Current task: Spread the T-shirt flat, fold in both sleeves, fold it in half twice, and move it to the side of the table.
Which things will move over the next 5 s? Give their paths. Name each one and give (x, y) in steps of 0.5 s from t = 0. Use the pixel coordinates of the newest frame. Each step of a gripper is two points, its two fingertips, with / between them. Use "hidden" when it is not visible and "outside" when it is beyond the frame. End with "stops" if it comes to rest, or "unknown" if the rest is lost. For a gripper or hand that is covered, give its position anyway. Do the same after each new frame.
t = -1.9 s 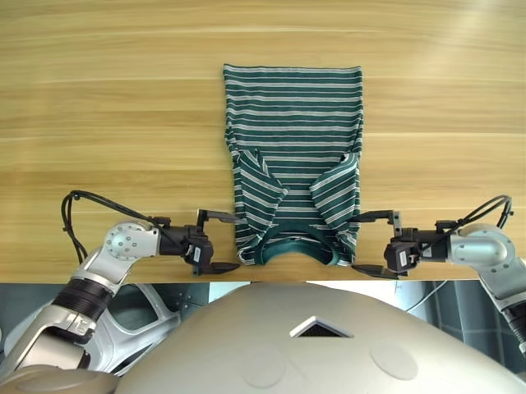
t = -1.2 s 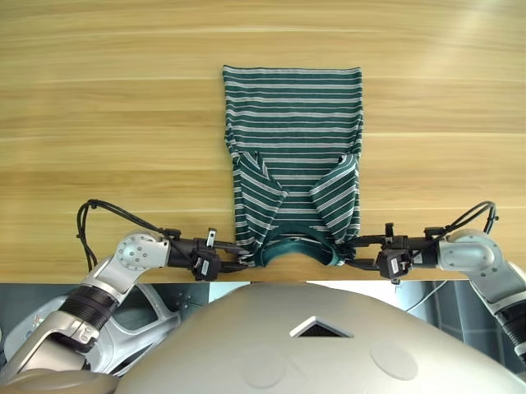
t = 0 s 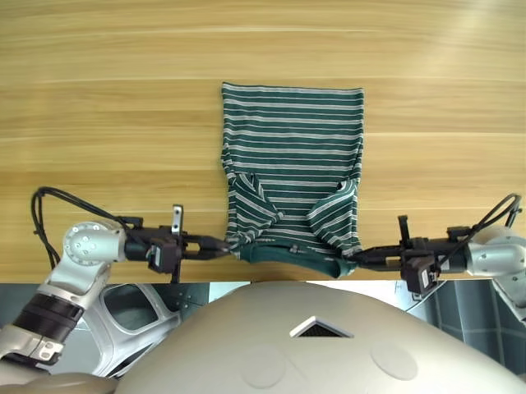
green striped T-shirt: (293, 174) (298, 131) (291, 120) (291, 112) (290, 115) (288, 112) (291, 116) (285, 155) (285, 155) (288, 135) (278, 136)
left gripper: (235, 245)/(233, 250) (228, 105)/(229, 112) (235, 61)/(235, 67) (233, 68)/(234, 73) (222, 75)/(229, 80) (164, 38)/(190, 42) (159, 31)/(174, 27) (152, 33)/(166, 29) (160, 39)/(174, 36) (169, 45)/(182, 42) (169, 45)/(182, 42)
right gripper: (348, 257)/(349, 262) (374, 103)/(373, 112) (345, 80)/(344, 87) (339, 77)/(337, 83) (347, 77)/(339, 83) (396, 41)/(365, 51) (365, 81)/(338, 123) (325, 149)/(311, 199) (271, 85)/(263, 151) (284, 65)/(267, 111) (314, 81)/(277, 103)

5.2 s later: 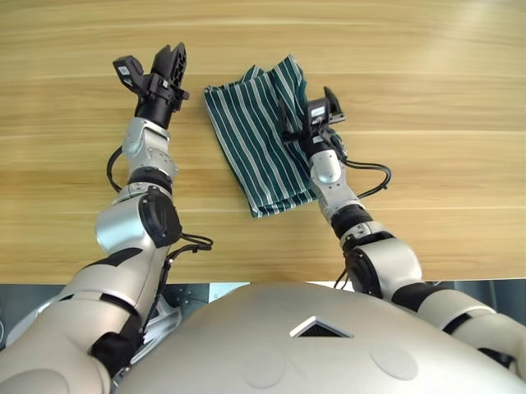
green striped T-shirt: (275, 137) (275, 137) (275, 137) (280, 147) (284, 168) (283, 190) (283, 195) stops
left gripper: (169, 45)/(182, 42) (175, 45)/(189, 43) (181, 51)/(195, 49) (185, 54)/(199, 53) (190, 47)/(205, 52) (195, 36)/(212, 50) (206, 154)/(211, 180) (219, 227)/(215, 258) (236, 231)/(228, 265) (246, 229)/(238, 261) (242, 240)/(238, 256)
right gripper: (325, 87)/(281, 99) (390, 0)/(319, 34) (365, 50)/(327, 98) (336, 106)/(317, 153) (326, 131)/(314, 179) (323, 131)/(311, 182) (360, 137)/(349, 190) (347, 200)/(351, 245) (330, 218)/(337, 261) (319, 230)/(328, 268) (321, 241)/(330, 260)

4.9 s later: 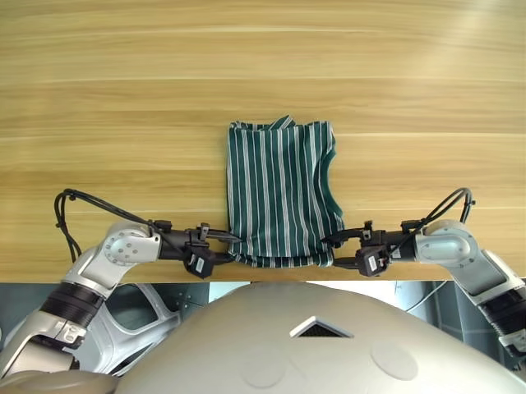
green striped T-shirt: (283, 195) (283, 195) (281, 200) (279, 182) (271, 159) (262, 143) (265, 128) (263, 119) stops
left gripper: (242, 240)/(238, 258) (239, 242)/(238, 250) (235, 246)/(234, 254) (228, 192)/(228, 203) (220, 142)/(222, 152) (212, 118)/(215, 126) (210, 96)/(220, 109) (200, 70)/(209, 72) (175, 21)/(183, 25) (185, 60)/(190, 66) (195, 98)/(197, 106)
right gripper: (321, 240)/(330, 263) (324, 245)/(327, 250) (333, 241)/(336, 247) (335, 177)/(336, 184) (319, 129)/(319, 136) (303, 115)/(303, 122) (315, 101)/(309, 108) (335, 78)/(310, 92) (322, 16)/(293, 49) (297, 52)/(278, 75) (272, 88)/(264, 102)

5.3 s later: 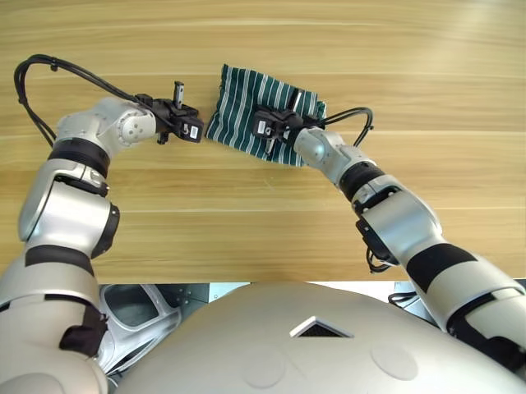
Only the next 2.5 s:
green striped T-shirt: (267, 116) (336, 119) (405, 122) (460, 125) stops
left gripper: (201, 121)/(201, 130) (168, 100)/(170, 104) (136, 79)/(139, 79) (114, 63)/(118, 59) (139, 63)/(143, 60) (159, 64)/(164, 60)
right gripper: (257, 109)/(256, 117) outside outside outside outside (356, 61)/(348, 60)

